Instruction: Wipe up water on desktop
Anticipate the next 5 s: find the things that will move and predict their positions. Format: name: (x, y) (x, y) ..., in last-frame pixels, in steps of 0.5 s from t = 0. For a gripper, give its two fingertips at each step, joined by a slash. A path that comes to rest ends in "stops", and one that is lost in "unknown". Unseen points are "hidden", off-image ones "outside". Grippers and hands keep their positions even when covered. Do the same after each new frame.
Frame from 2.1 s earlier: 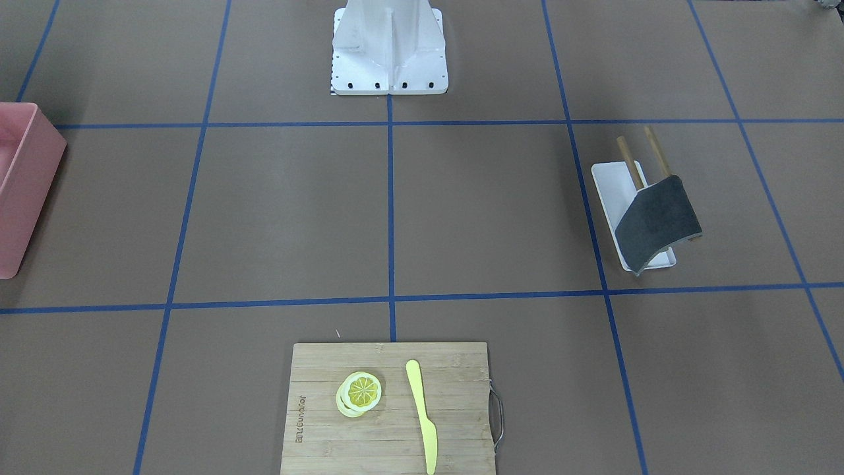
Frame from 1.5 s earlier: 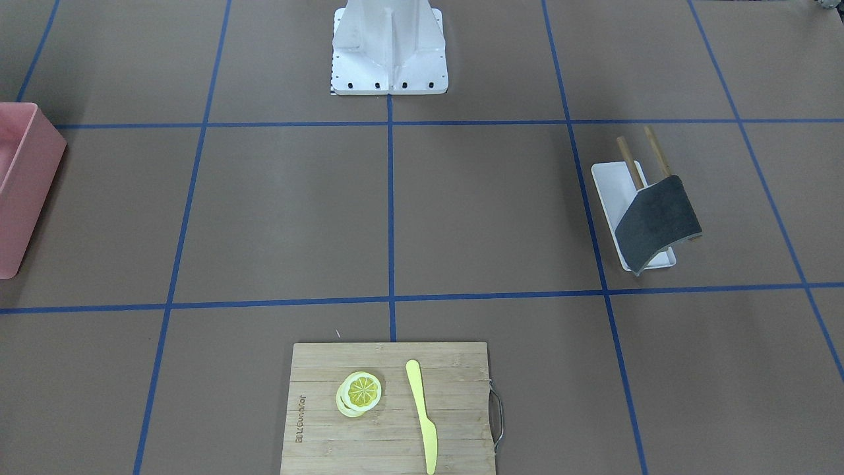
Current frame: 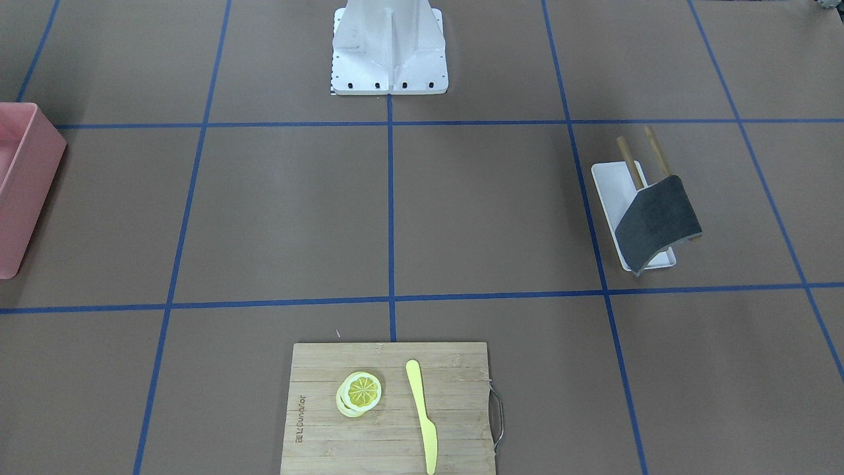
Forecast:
dark grey cloth: (657, 223) (657, 223) (657, 223) (657, 223) (657, 223) (657, 223) (657, 223) (657, 223) (657, 222) (657, 222) (672, 210)
robot's left gripper: outside outside outside outside outside/(820, 186) (754, 190)/(720, 195) (718, 192)/(684, 195) (700, 196)/(670, 198) (686, 200)/(677, 201) (682, 199)/(681, 199) (691, 189)/(690, 189)

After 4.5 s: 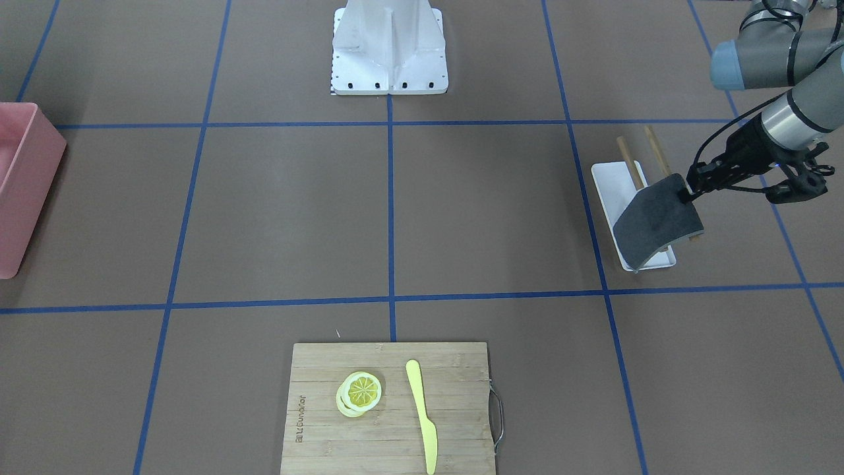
dark grey cloth: (657, 222) (672, 210) (680, 203) (658, 207) (582, 213) (510, 218) (453, 218) (413, 211) (377, 200) (340, 175) (322, 163)
robot's left gripper: (682, 199)/(681, 199) (691, 189)/(690, 189) (711, 177)/(710, 177) (683, 183)/(683, 183) (603, 192)/(602, 192) (520, 194)/(519, 195) (460, 198)/(459, 199) (406, 191)/(405, 192) (375, 180)/(374, 181) (335, 151)/(334, 151) (316, 138)/(315, 139)
robot's right gripper: outside outside outside outside outside (15, 156)/outside (110, 142)/(58, 182) (214, 143)/(167, 186) (287, 132)/(245, 170) (313, 127)/(274, 163) (317, 125)/(280, 160)

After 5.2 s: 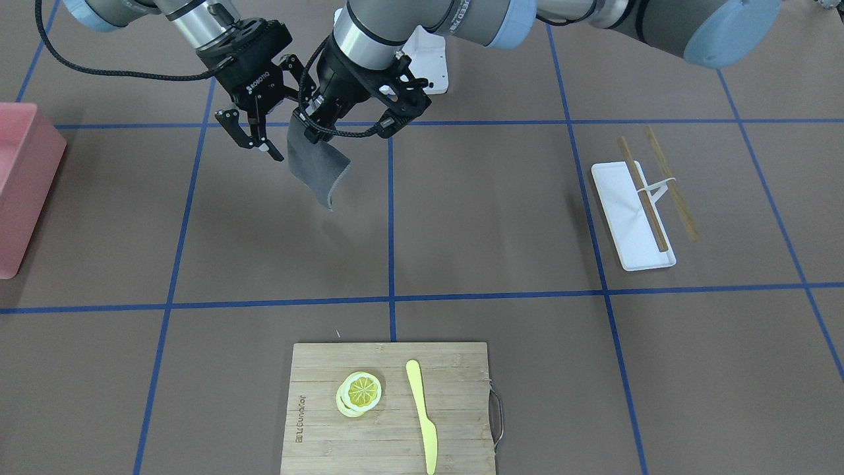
dark grey cloth: (318, 161) (318, 161) (318, 161) (312, 162) (298, 163) (214, 192) (110, 228) (98, 233) (108, 231) (125, 223) (161, 200)
robot's left gripper: (313, 137)/(312, 138) (312, 138)/(312, 139) (313, 139)/(312, 140) (315, 139)/(312, 141) (345, 144)/(310, 168) (390, 178)/(355, 208) (475, 182)/(434, 208) (588, 183)/(539, 194) (630, 184)/(580, 195) (664, 194)/(615, 209) (698, 210)/(645, 224)
robot's right gripper: (318, 124)/(282, 159) (313, 138)/(299, 152) (308, 143)/(305, 146) (304, 143)/(302, 145) (297, 145)/(295, 147) (225, 173)/(222, 174) (101, 213)/(99, 214) (68, 222)/(65, 222) (101, 214)/(98, 214) (130, 212)/(128, 213) (197, 184)/(195, 185)

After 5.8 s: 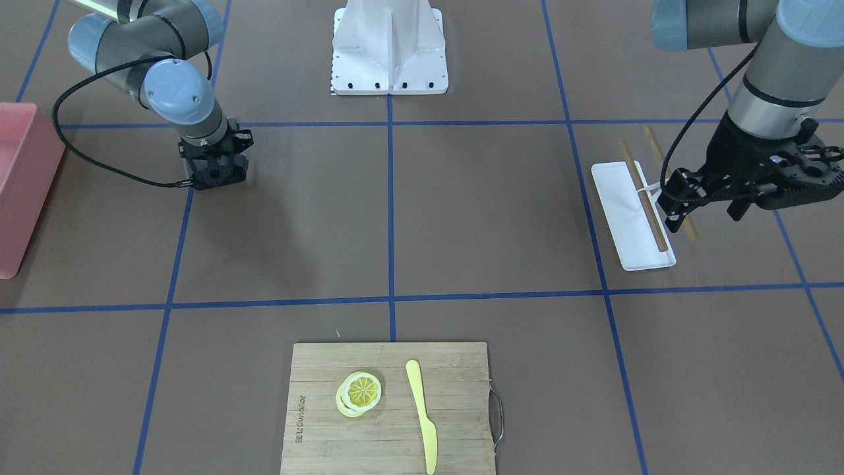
dark grey cloth: (216, 164) (190, 197) (163, 230) (163, 240) (182, 220) (177, 192) (172, 164) (143, 193) (102, 214) (58, 225) (21, 234)
robot's left gripper: (729, 218)/(670, 228) (755, 217)/(695, 227) (780, 215)/(719, 226) outside/(807, 209) outside/(828, 202) outside/(837, 195) outside outside outside outside outside
robot's right gripper: (230, 156)/(228, 156) (180, 200)/(178, 201) (153, 240)/(151, 241) (172, 245)/(170, 246) (202, 199)/(200, 200) (212, 144)/(210, 145) (191, 154)/(189, 154) (147, 199)/(145, 200) (129, 243)/(127, 244) (66, 273)/(63, 274) outside

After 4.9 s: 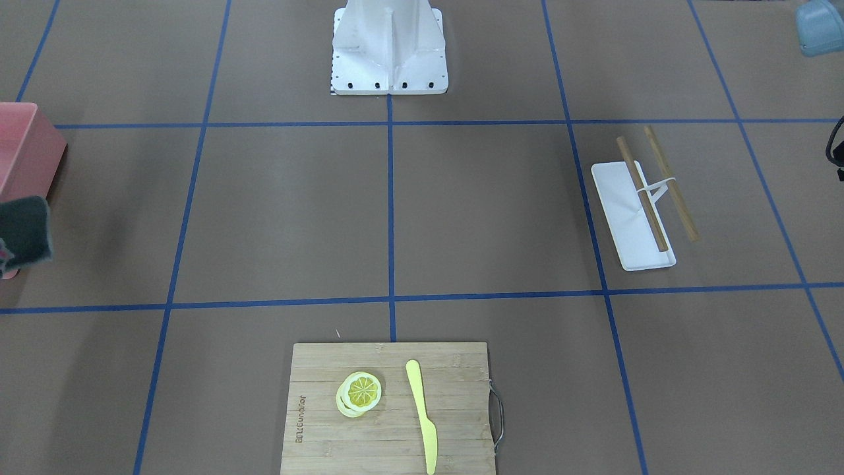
dark grey cloth: (21, 234) hidden hidden hidden hidden (3, 168) stops
robot's left gripper: outside outside/(843, 173) outside/(843, 173) outside/(843, 173) outside/(842, 172) outside outside outside outside outside outside

